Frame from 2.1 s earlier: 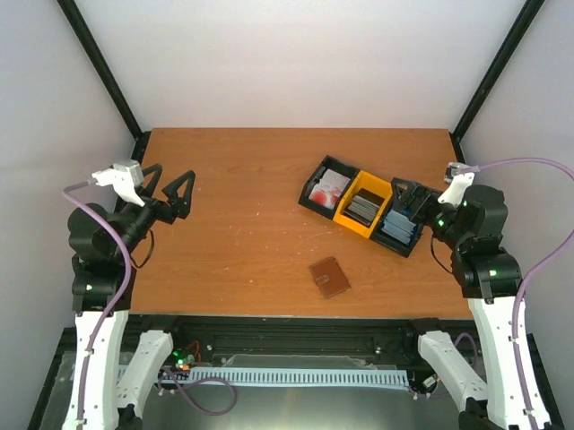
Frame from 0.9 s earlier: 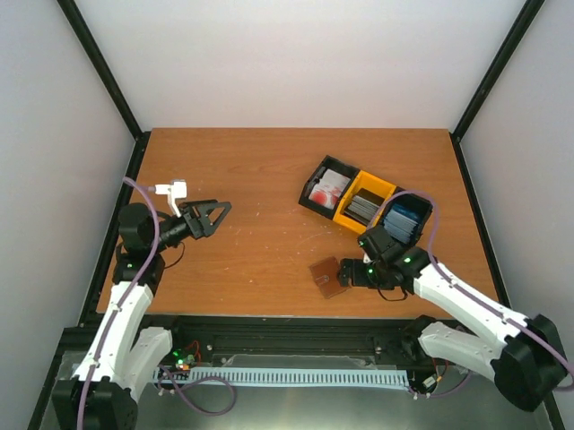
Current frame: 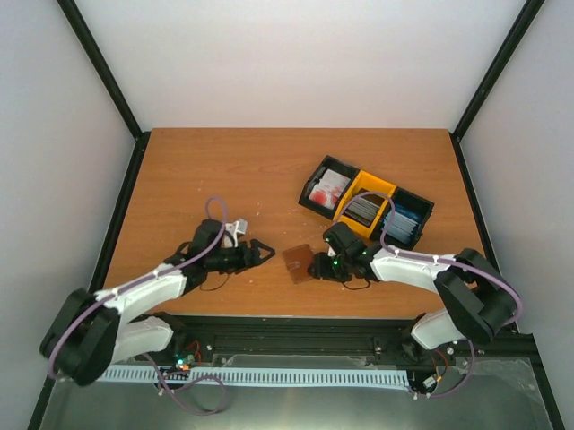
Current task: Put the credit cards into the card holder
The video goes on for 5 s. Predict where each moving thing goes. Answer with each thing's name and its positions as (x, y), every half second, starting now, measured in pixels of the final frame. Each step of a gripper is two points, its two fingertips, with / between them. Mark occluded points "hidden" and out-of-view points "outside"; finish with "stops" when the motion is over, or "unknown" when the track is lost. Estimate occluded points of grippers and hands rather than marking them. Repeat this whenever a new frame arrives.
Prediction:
robot's left gripper: (260, 258)/(275, 252) (284, 258)/(298, 255) (283, 266)/(299, 263) (283, 264)/(298, 262) (269, 271)/(288, 267) (274, 297)/(287, 294) (295, 295)/(300, 294) (294, 277)/(300, 276) (280, 262)/(286, 260) (273, 258)/(285, 254) (283, 271)/(295, 263)
robot's right gripper: (309, 270)/(322, 273) (309, 267)/(320, 268) (306, 270)/(313, 272) (307, 270)/(317, 273) (300, 245)/(313, 246) (308, 261)/(317, 261) (300, 238)/(312, 238) (295, 239)/(306, 239) (317, 267)/(323, 268) (321, 246)/(334, 246) (315, 262)/(326, 260)

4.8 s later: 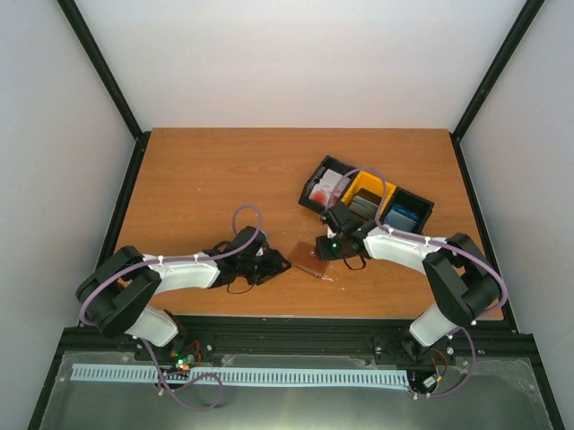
brown leather card holder: (309, 259) (305, 261) (307, 262) (308, 260) (309, 259) (310, 258) (317, 255) (334, 252) (338, 252) stops
robot's left gripper: (277, 272)/(290, 265) (283, 274)/(294, 265) (289, 268)/(296, 262) (292, 266)/(298, 261) (296, 264)/(300, 260) (295, 264)/(299, 260) (295, 263)/(300, 258) (289, 259)/(298, 253) (286, 258)/(296, 252) stops
robot's right gripper: (316, 251)/(330, 250) (315, 269)/(324, 269) (308, 253)/(322, 249) (307, 259)/(320, 255) (310, 256)/(315, 254) (316, 251)/(317, 251) (325, 249)/(325, 249) (342, 247)/(352, 247) (364, 239)/(370, 240) (339, 247)/(354, 245) (354, 245)/(362, 245)

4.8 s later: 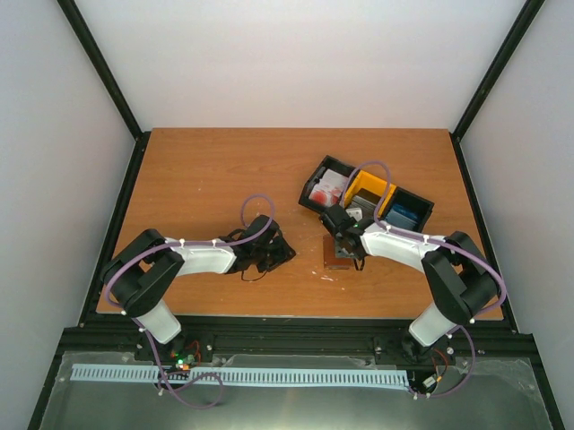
brown leather card holder: (338, 252) (338, 252) (331, 247) (322, 246) (314, 248) stops
robot's left gripper: (284, 258)/(294, 252) (284, 258)/(294, 252) (280, 260)/(292, 253) (289, 252)/(306, 245) (298, 242)/(318, 238) (298, 245)/(311, 243) (306, 244)/(307, 244) (306, 245)/(307, 245) (306, 244)/(307, 244) (306, 244)/(306, 244) (296, 245)/(297, 245)
robot's right gripper: (349, 246)/(360, 245) (351, 250)/(358, 250) (349, 243)/(349, 243) (333, 242)/(333, 242) (325, 239)/(325, 239) (329, 239)/(329, 239) (332, 242)/(334, 242) (322, 247)/(335, 247) stops

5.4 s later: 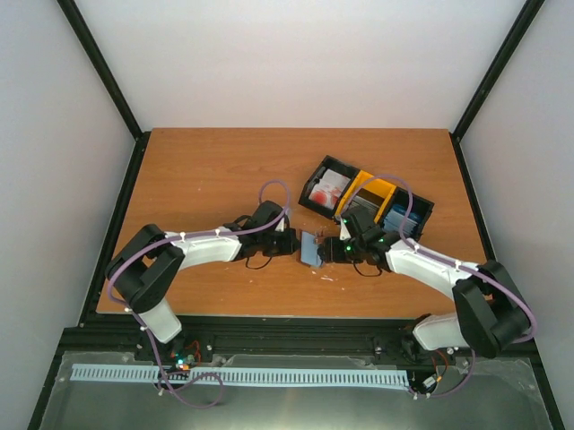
robot's left gripper: (299, 245)/(300, 245) (307, 244)/(307, 244) (306, 244)/(306, 244) (306, 244)/(306, 244) (302, 244)/(306, 243) (282, 240)/(297, 238) (289, 239)/(298, 237) (304, 246)/(308, 246) (306, 251)/(309, 250) (300, 255)/(304, 255) (302, 254)/(305, 254)
robot's right gripper: (319, 251)/(333, 252) (316, 251)/(330, 252) (319, 248)/(333, 249) (325, 252)/(334, 253) (319, 255)/(333, 256) (312, 254)/(331, 255) (309, 253)/(329, 254) (310, 252)/(324, 253) (310, 252)/(324, 253) (318, 244)/(338, 244) (336, 255)/(353, 255)

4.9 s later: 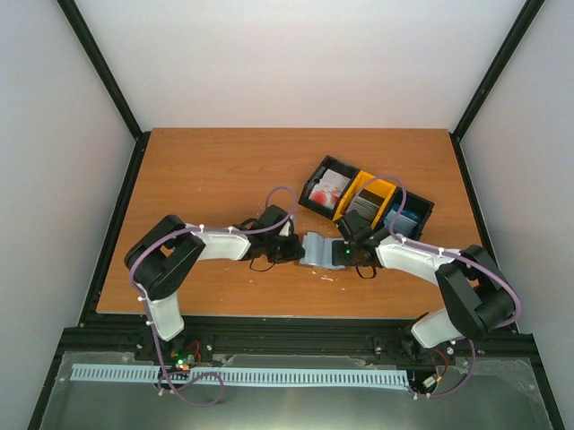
robot's left gripper: (302, 254)/(305, 254) (302, 254)/(304, 254) (302, 255)/(305, 255) (300, 250)/(305, 249) (292, 249)/(297, 248) (294, 246)/(299, 245) (291, 243)/(298, 241) (304, 245)/(311, 245) (339, 234)/(345, 234) (320, 243)/(331, 245) (314, 248)/(329, 250)
robot's right gripper: (334, 255)/(351, 256) (338, 251)/(354, 251) (332, 234)/(339, 234) (323, 250)/(333, 250) (316, 252)/(331, 250) (315, 248)/(332, 245) (310, 230)/(329, 226) (334, 224)/(353, 222) (369, 199)/(390, 203) (370, 210)/(390, 214) (370, 215)/(390, 219)

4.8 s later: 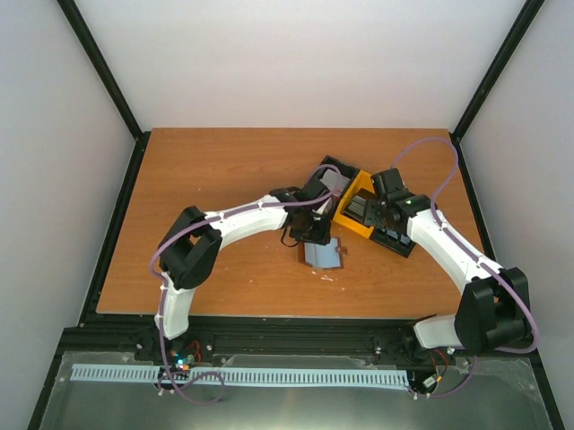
brown leather card holder: (321, 253) (314, 253) (300, 252) (295, 251) (290, 251) stops
robot's left gripper: (316, 240)/(330, 242) (309, 257)/(326, 258) (291, 253)/(310, 255) (278, 251)/(297, 257) (281, 238)/(303, 246) (267, 214)/(289, 217) (273, 186)/(292, 185) (266, 185)/(285, 183) (262, 187)/(281, 186) stops
robot's right gripper: (369, 215)/(390, 219) (370, 216)/(391, 219) (373, 198)/(394, 203) (361, 197)/(381, 196) (341, 187)/(358, 184) (326, 178)/(340, 176) (315, 189)/(326, 183) (317, 197)/(330, 187) (318, 202)/(330, 191) (323, 196)/(328, 191) (319, 193)/(324, 189)

